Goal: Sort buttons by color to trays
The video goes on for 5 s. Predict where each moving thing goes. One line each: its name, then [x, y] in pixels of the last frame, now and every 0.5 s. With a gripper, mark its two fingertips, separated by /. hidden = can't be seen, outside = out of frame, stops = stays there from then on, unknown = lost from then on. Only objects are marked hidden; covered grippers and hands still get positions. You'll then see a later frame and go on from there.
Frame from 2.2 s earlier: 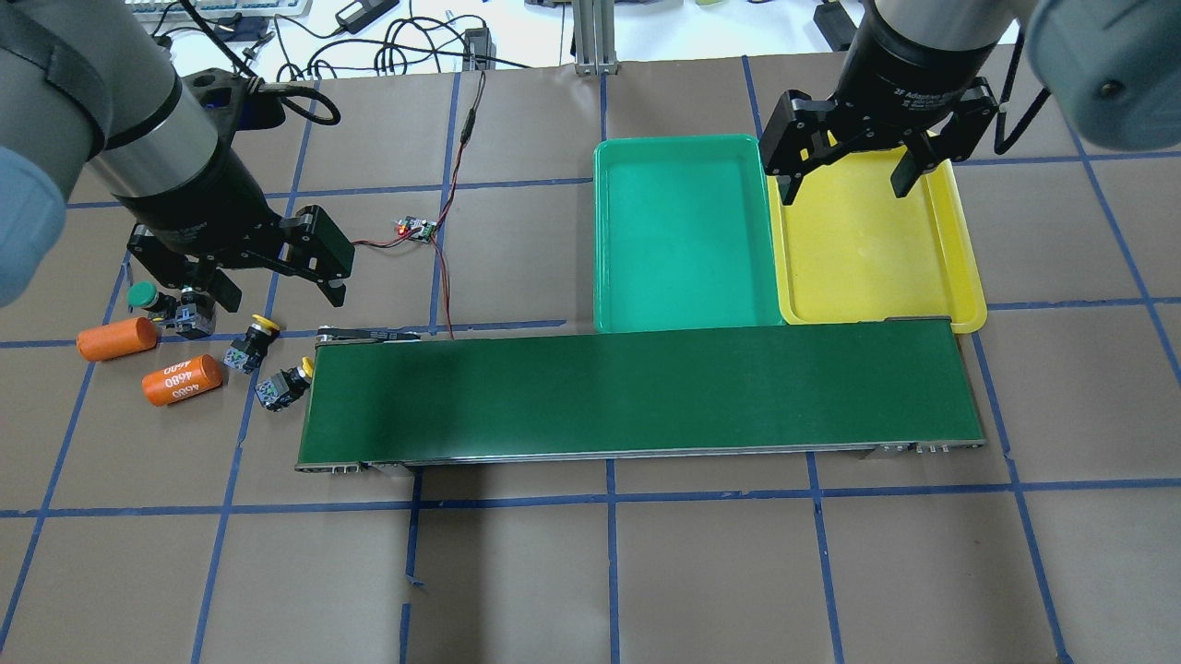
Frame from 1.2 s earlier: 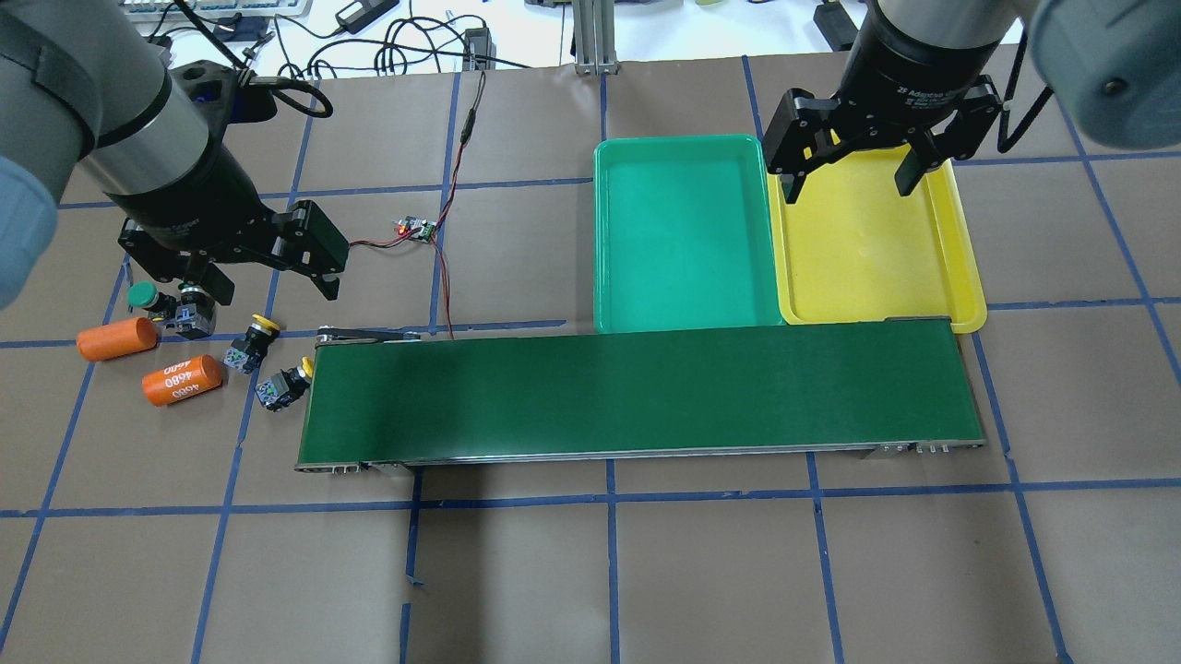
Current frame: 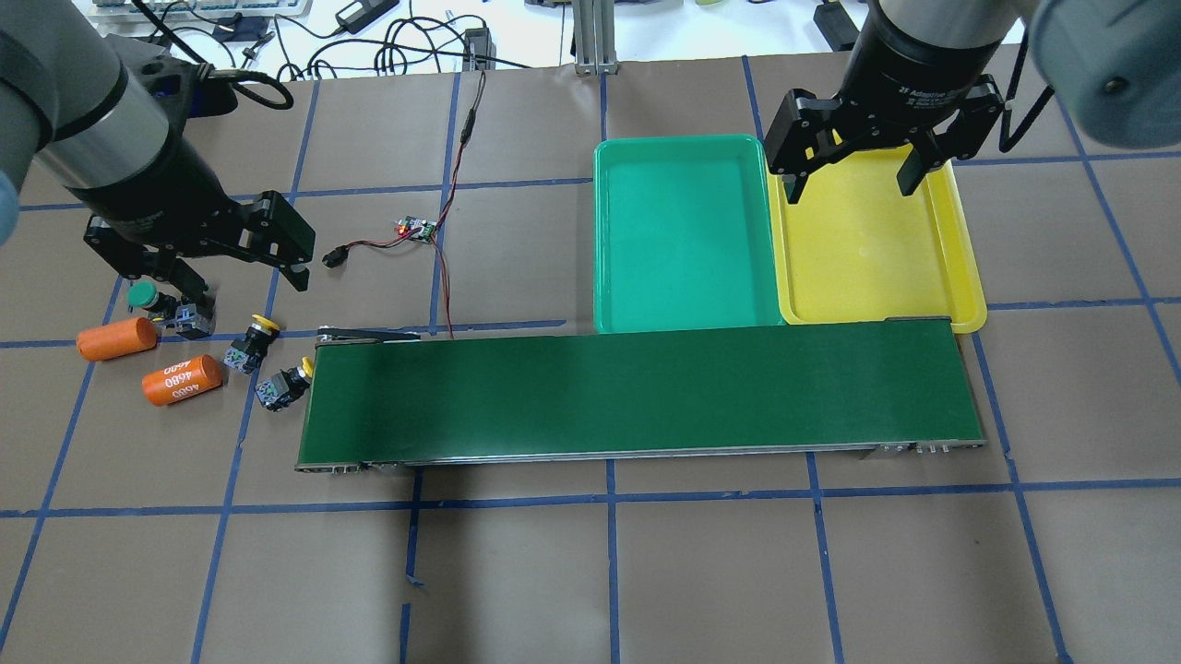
robot's left gripper: [205, 293]/[301, 283] [103, 290]/[195, 267] [50, 329]/[131, 300] [106, 356]/[177, 332] [137, 375]/[202, 351] [125, 387]/[193, 365] [126, 389]/[194, 366] [131, 390]/[198, 366] stops

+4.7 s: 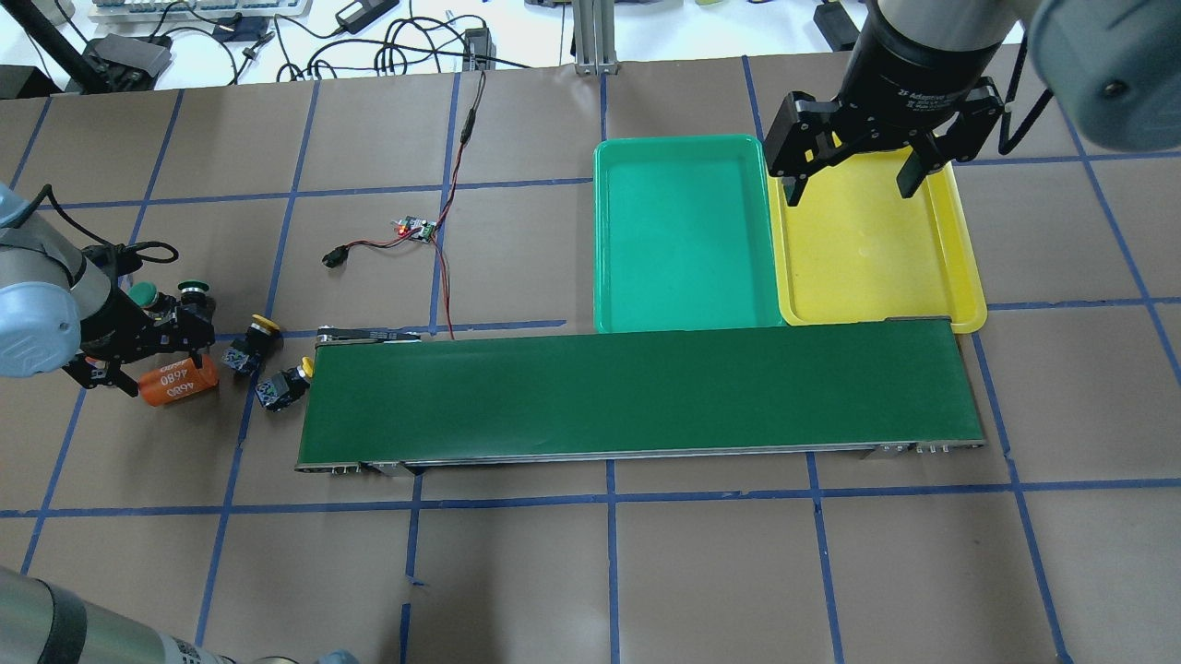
orange cylinder with white print: [177, 380] [177, 380] [177, 381] [176, 382] [175, 384] [172, 384] [172, 384] [171, 380] [170, 344] [269, 338] [335, 373]
robot's left gripper: [138, 390]/[204, 367] [140, 380]/[205, 355] [145, 379]/[209, 354] [133, 379]/[199, 355] [135, 381]/[201, 358] [125, 386]/[193, 364] [130, 392]/[197, 370] [134, 392]/[197, 373] [132, 357]/[198, 340] [227, 337]/[296, 332] [299, 376]/[363, 373]

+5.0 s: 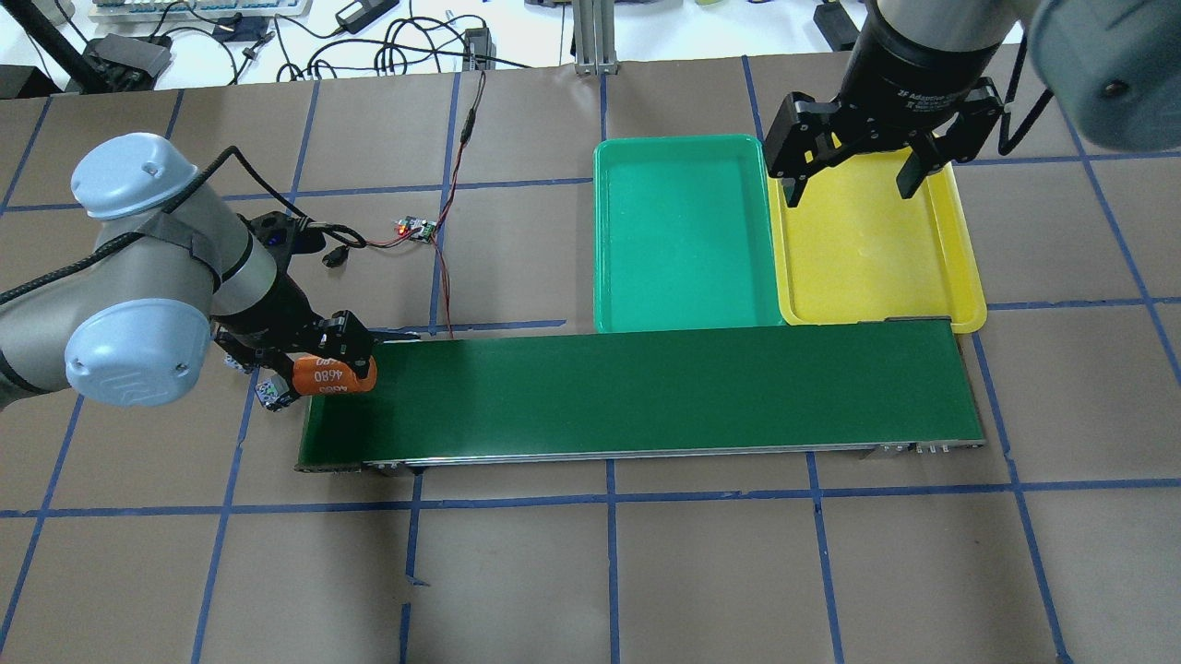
orange cylinder with white print: [334, 373] [352, 383] [368, 384] [383, 384] [398, 382] [413, 382] [428, 382] [443, 381] [458, 380] [473, 380] [488, 380]
robot's left gripper: [298, 375]/[362, 372] [300, 380]/[369, 377] [263, 342]/[337, 338] [121, 295]/[199, 287] [19, 331]/[92, 322] [32, 343]/[100, 332] [53, 348]/[118, 334] [63, 349]/[126, 332] [70, 349]/[132, 331] stops
robot's right gripper: [794, 197]/[898, 190] [794, 197]/[898, 191] [796, 201]/[899, 194] [796, 203]/[899, 195] [797, 203]/[901, 195] [797, 204]/[901, 196] [797, 200]/[901, 193] [804, 201]/[911, 194] [814, 214]/[922, 207] [816, 226]/[924, 219] [815, 240]/[924, 233]

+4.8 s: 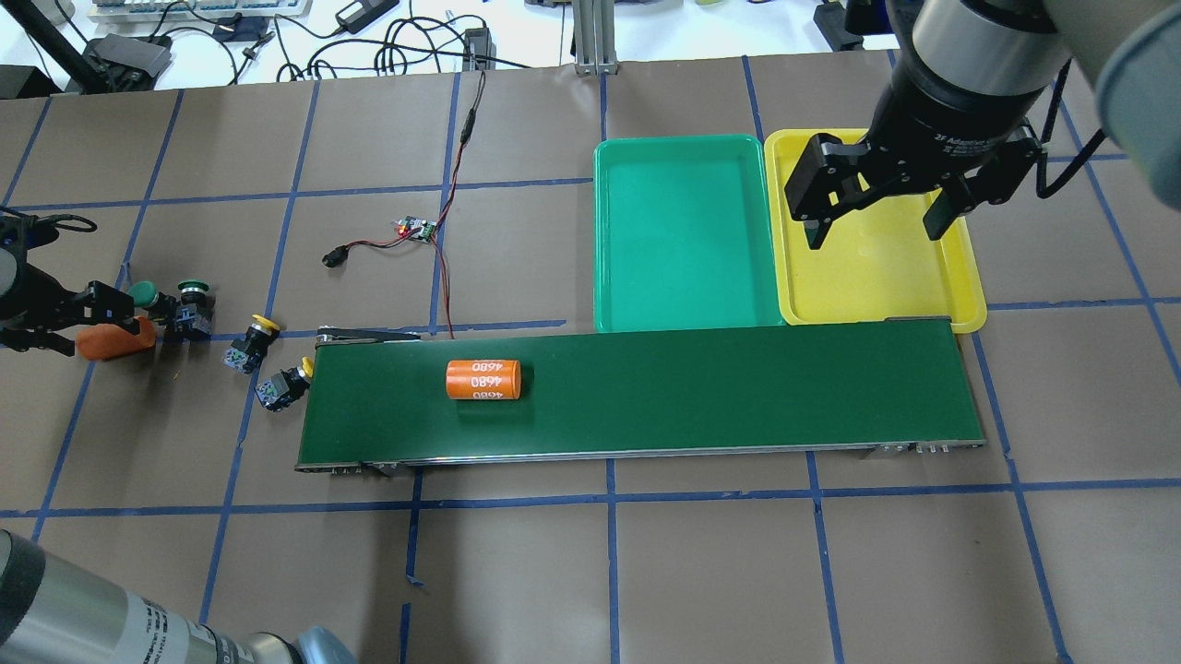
orange cylinder with white print: [484, 380] [497, 379] [510, 378] [525, 378] [539, 377] [552, 376] [566, 376] [581, 376] [594, 376] [607, 374] [621, 374]
plain orange cylinder: [116, 339] [116, 339] [116, 339] [115, 339] [103, 331] [89, 318] [197, 311] [324, 372] [356, 400] [371, 400] [385, 400]
robot's left gripper: [74, 350]/[135, 330] [71, 348]/[132, 329] [76, 348]/[137, 328] [79, 349]/[139, 330] [76, 345]/[132, 328] [54, 329]/[116, 312] [167, 312]/[234, 302] [292, 378]/[358, 370] [307, 400]/[379, 391] [291, 368]/[365, 359] [178, 280]/[255, 269]

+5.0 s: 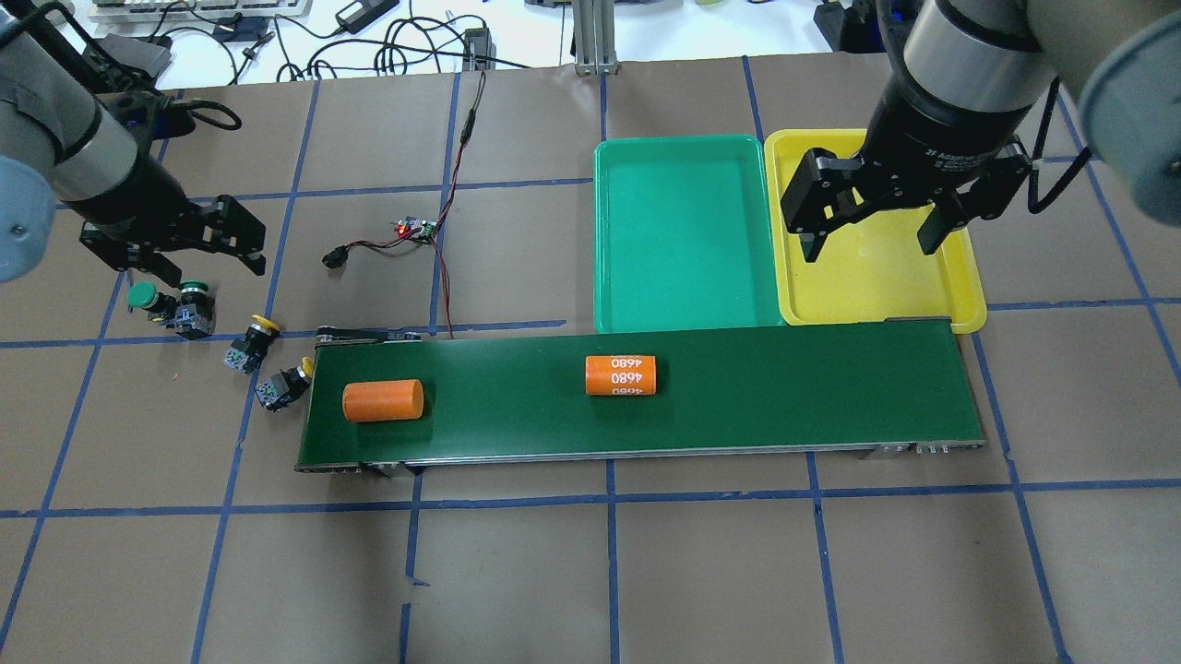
orange cylinder with white print: [620, 374] [634, 374] [648, 374] [661, 374] [674, 373] [687, 373] [701, 373] [714, 371] [727, 371] [740, 371] [754, 371]
plain orange cylinder: [384, 400] [397, 399] [411, 399] [423, 398] [436, 398] [449, 398] [462, 397] [474, 397] [487, 393] [500, 386] [514, 380]
green mushroom-cap button: [151, 301] [151, 301] [151, 301] [152, 300] [154, 299] [151, 295] [186, 292] [278, 324] [328, 353] [342, 365] [355, 376]
robot's left gripper: [185, 281]/[262, 270] [93, 278]/[163, 273] [93, 286]/[154, 288] [102, 305]/[160, 307] [129, 312]/[154, 311] [119, 300]/[144, 299] [139, 291]/[166, 289] [264, 336]/[294, 332] [303, 376]/[334, 373] [284, 372]/[346, 365] [190, 287]/[271, 281]

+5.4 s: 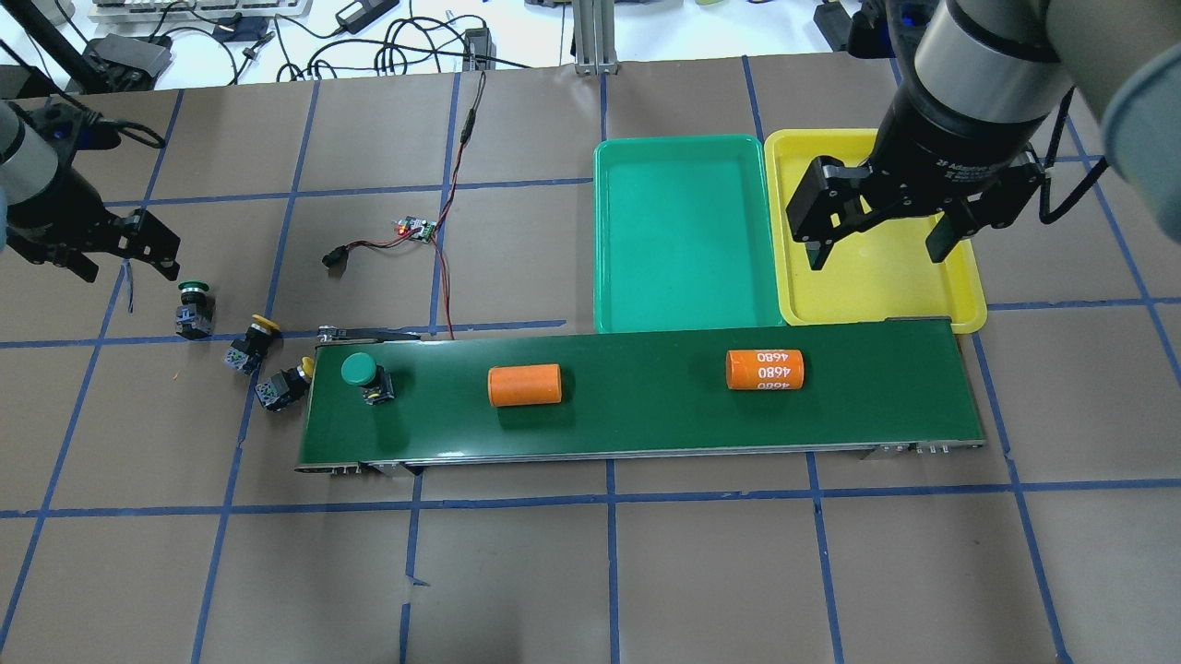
orange cylinder with white print: [764, 369] [777, 369] [791, 369] [805, 367] [819, 367] [831, 367] [846, 365] [859, 365] [873, 363] [888, 363] [901, 361]
plain orange cylinder: [524, 386] [537, 386] [551, 384] [564, 384] [578, 383] [591, 382] [604, 382] [618, 382] [631, 380] [646, 380] [659, 380]
green mushroom-cap button: [365, 376] [380, 376] [394, 374] [406, 374] [420, 374] [432, 374] [445, 374] [459, 374] [474, 373] [489, 374] [502, 373]
black button with small green cap: [194, 310] [194, 310] [194, 310] [186, 304] [177, 287] [221, 302] [301, 360] [354, 380] [367, 380] [380, 380] [393, 382]
robot's left gripper: [97, 276]/[173, 274] [109, 304]/[173, 306] [149, 325]/[205, 322] [172, 326]/[193, 325] [146, 305]/[169, 303] [218, 325]/[244, 322] [288, 383]/[314, 381] [305, 382]/[348, 379] [262, 342]/[334, 337] [183, 318]/[247, 322] [183, 320]/[238, 329]

